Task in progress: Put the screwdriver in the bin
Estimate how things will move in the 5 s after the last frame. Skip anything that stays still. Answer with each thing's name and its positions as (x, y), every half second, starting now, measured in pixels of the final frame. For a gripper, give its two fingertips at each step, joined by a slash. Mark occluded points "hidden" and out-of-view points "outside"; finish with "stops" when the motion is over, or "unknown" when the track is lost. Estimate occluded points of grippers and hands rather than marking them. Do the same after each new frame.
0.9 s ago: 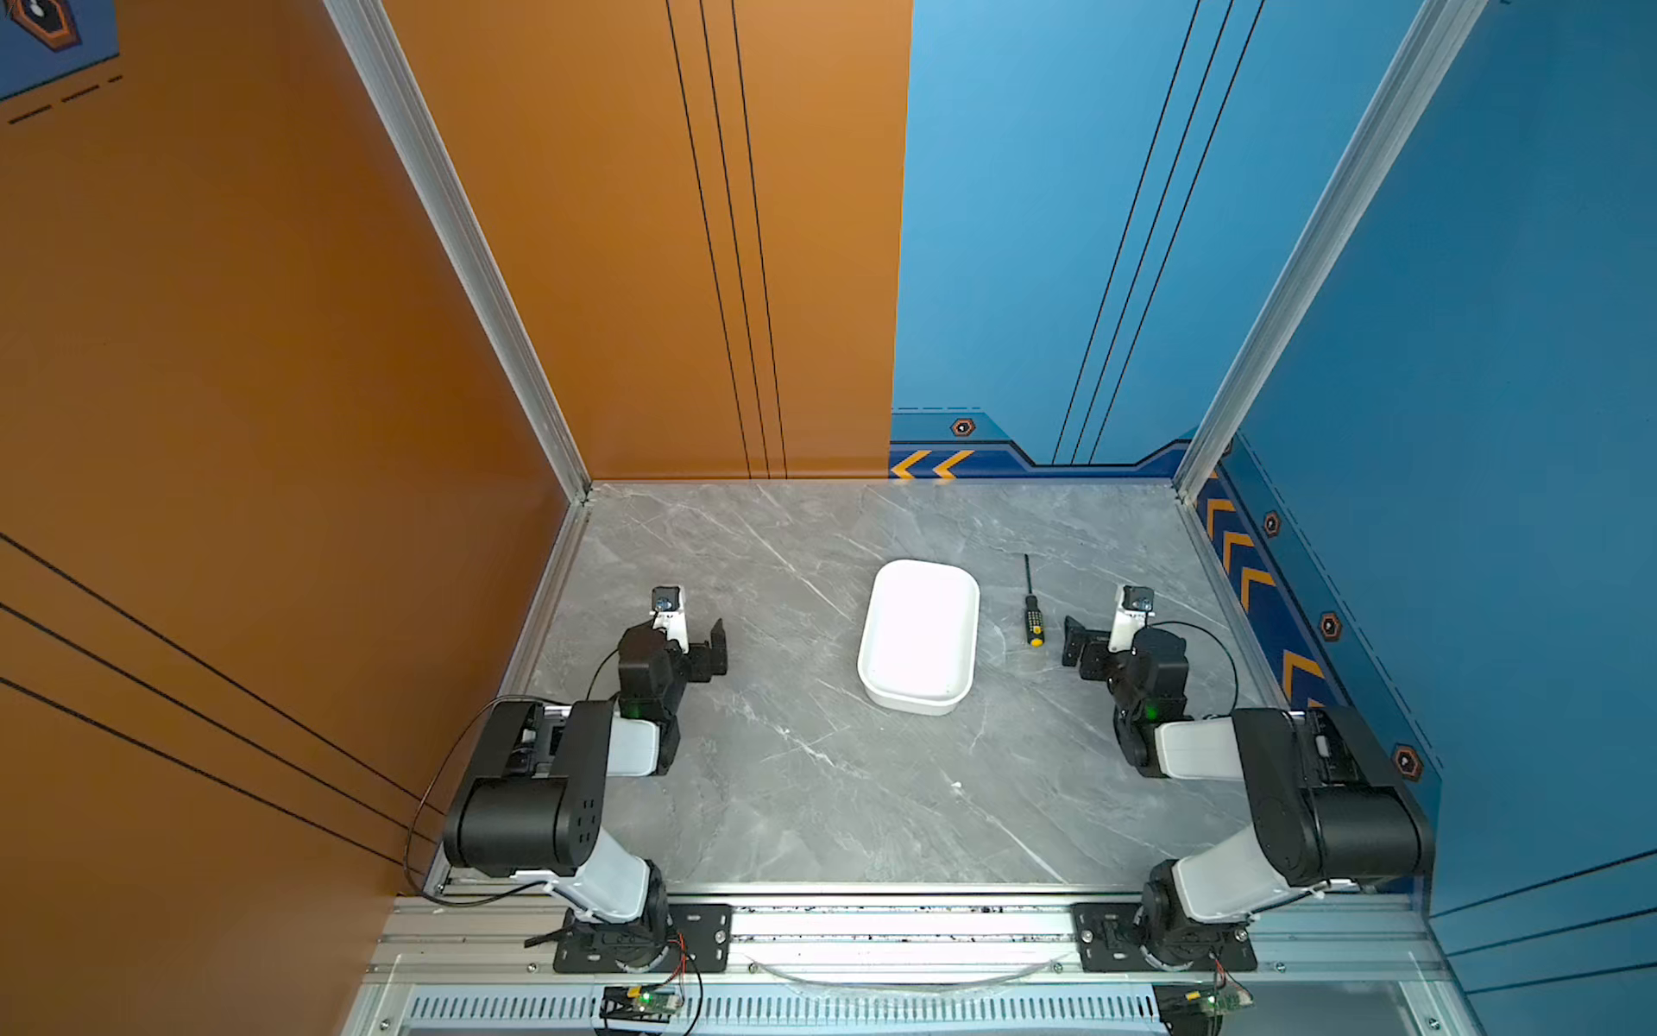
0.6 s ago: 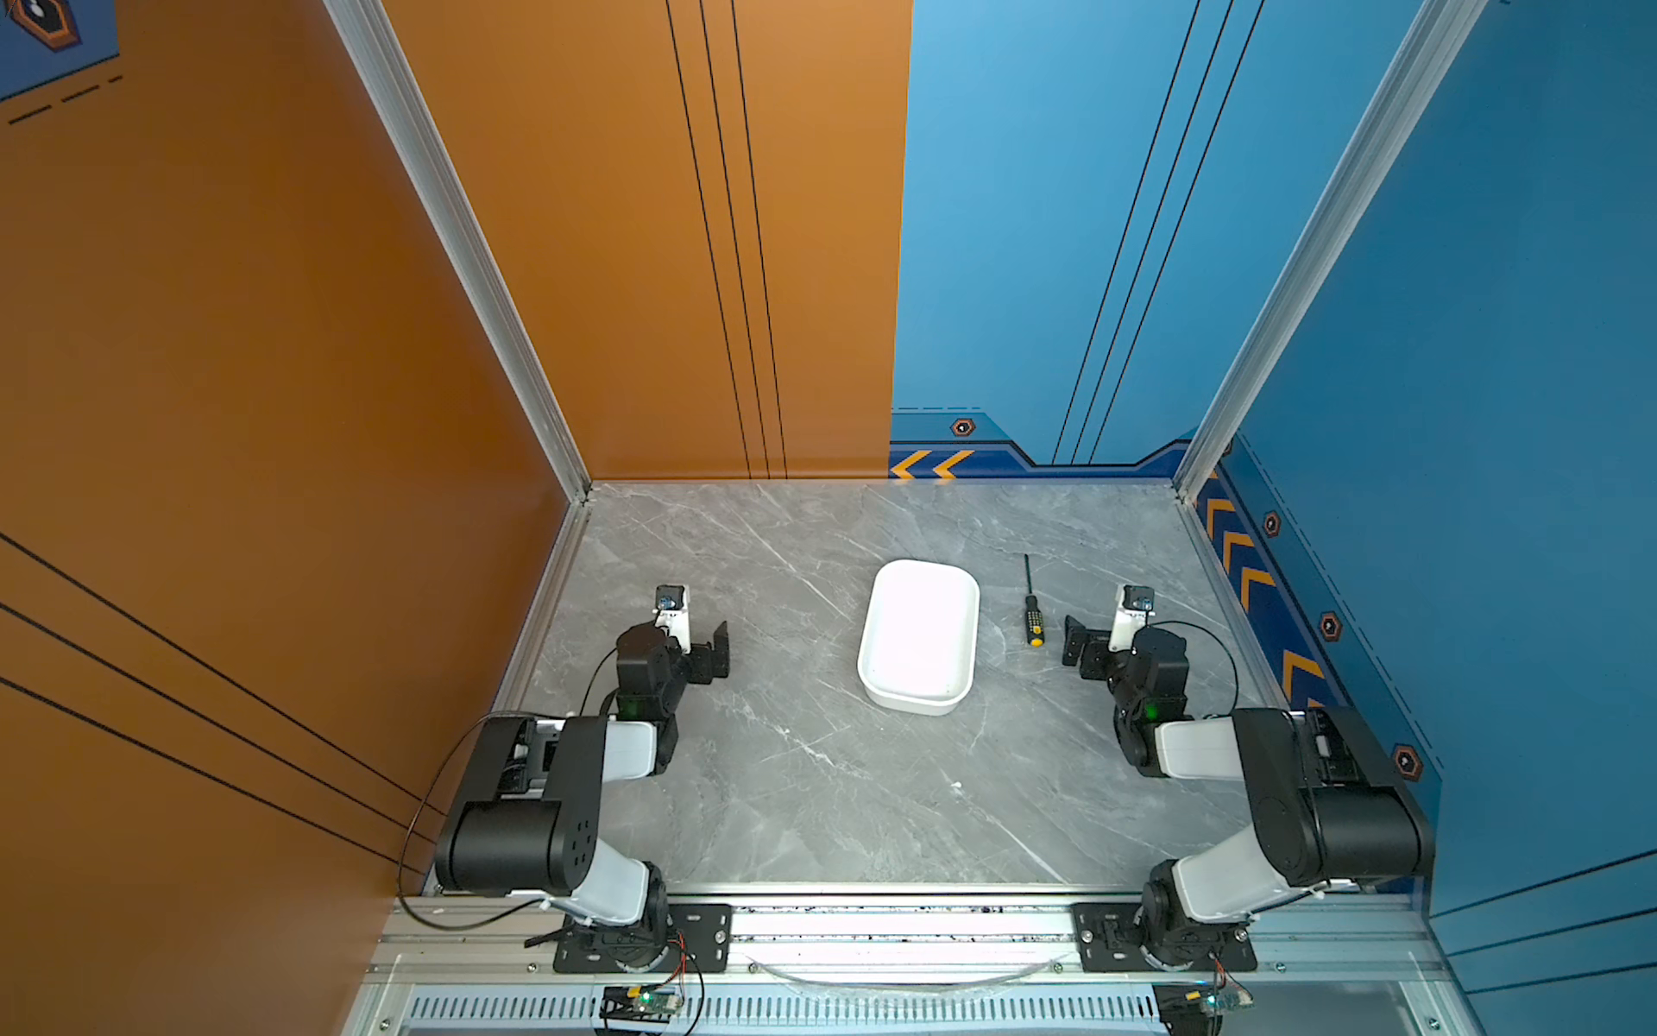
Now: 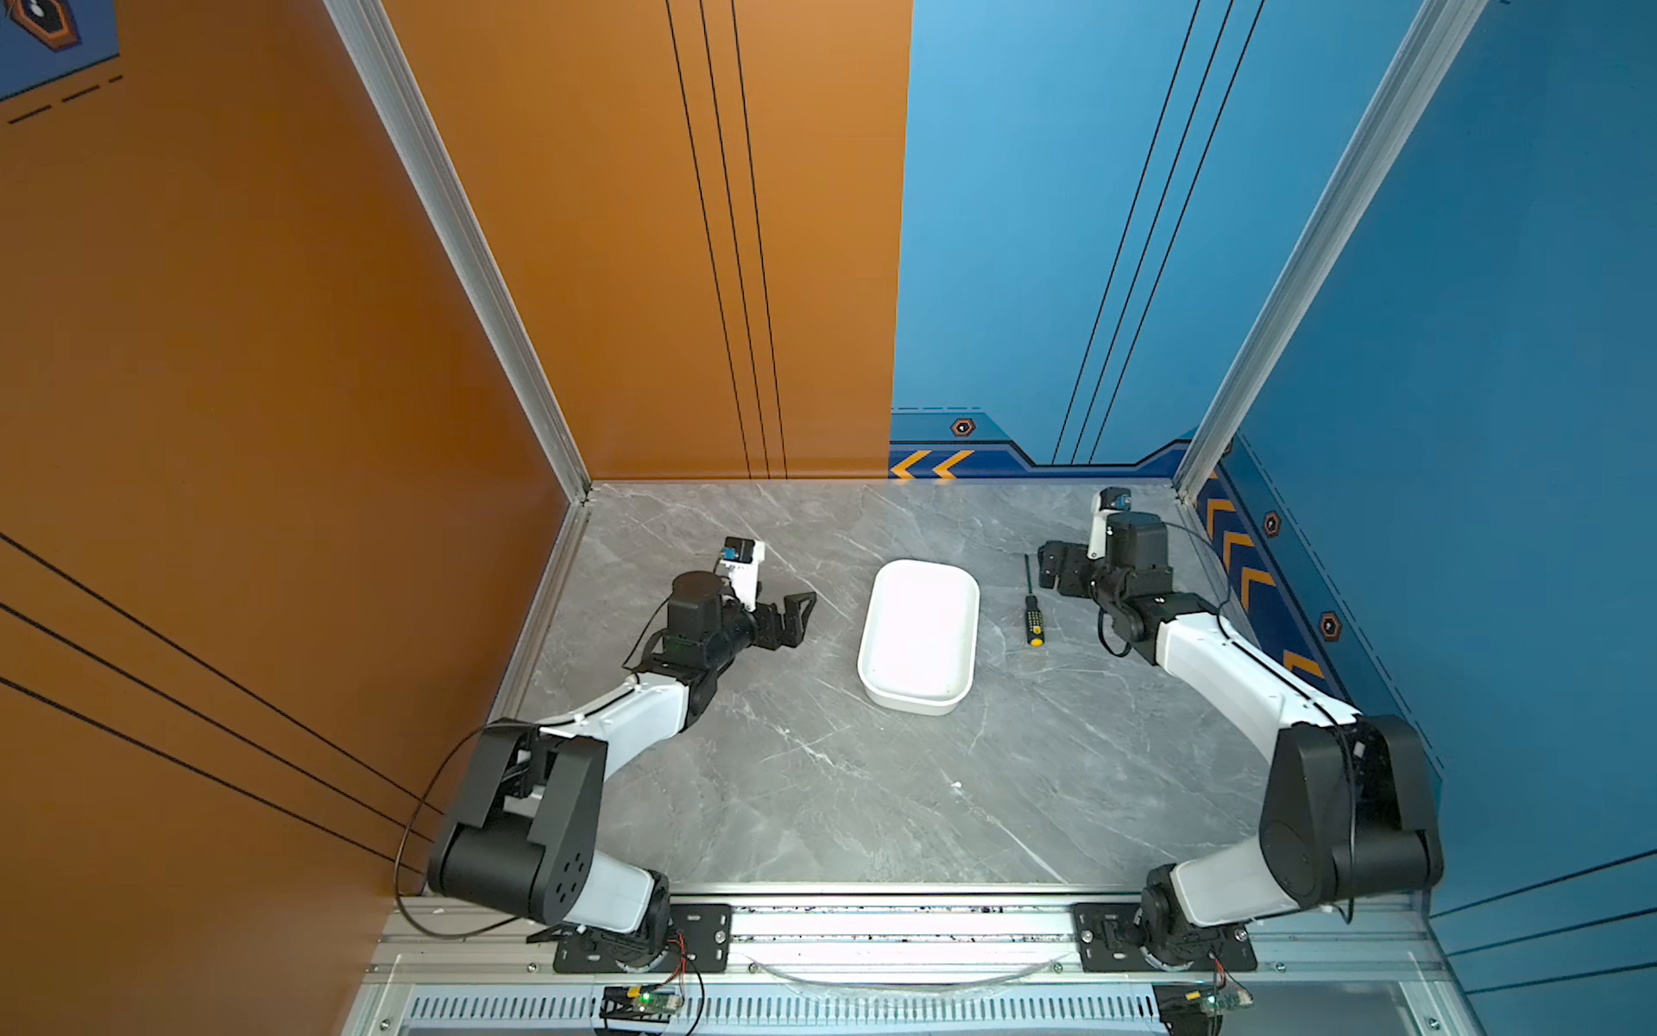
black and yellow screwdriver: (1033, 606) (1033, 606) (1033, 606) (1033, 606) (1029, 604) (1030, 596) (1026, 557) (957, 618) (937, 639) stops
left gripper: (803, 629)/(816, 596) (839, 655)/(860, 624) (852, 666)/(873, 640) (859, 663)/(880, 637) (869, 663)/(891, 639) (891, 672)/(914, 647) (884, 671)/(907, 645) (851, 671)/(872, 641) (839, 676)/(860, 647) stops
right gripper: (1041, 578)/(1041, 546) (1012, 629)/(1015, 601) (1007, 635)/(1010, 606) (1017, 635)/(1017, 608) (1019, 633)/(1021, 612) (1025, 627)/(1025, 609) (1016, 600)/(1020, 575) (951, 658)/(956, 636) (929, 673)/(934, 654) (920, 674)/(926, 654) (915, 675)/(922, 652)

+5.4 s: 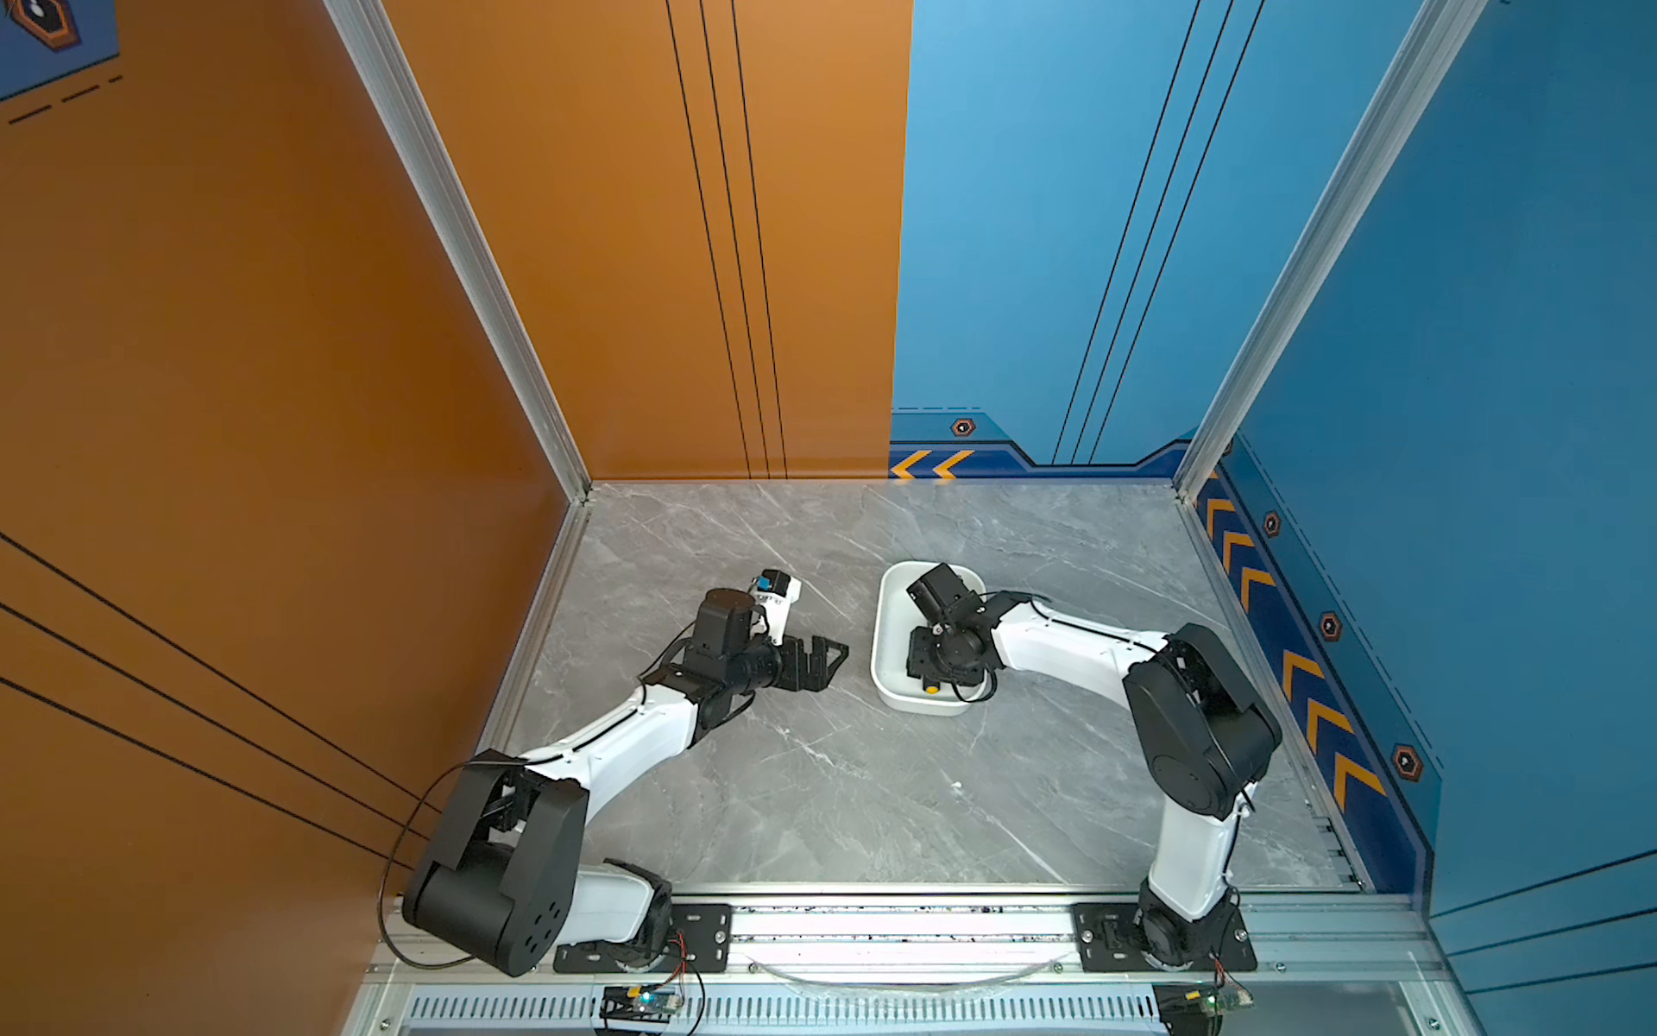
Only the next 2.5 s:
left gripper: (828, 679)/(849, 647) (771, 669)/(780, 633) (711, 672)/(707, 635) (720, 658)/(717, 630) (721, 641)/(718, 616) (722, 642)/(720, 619)
right gripper: (911, 676)/(919, 650) (990, 662)/(997, 629) (1093, 680)/(1100, 642) (1080, 663)/(1088, 626) (1070, 651)/(1078, 615) (1064, 645)/(1072, 609)

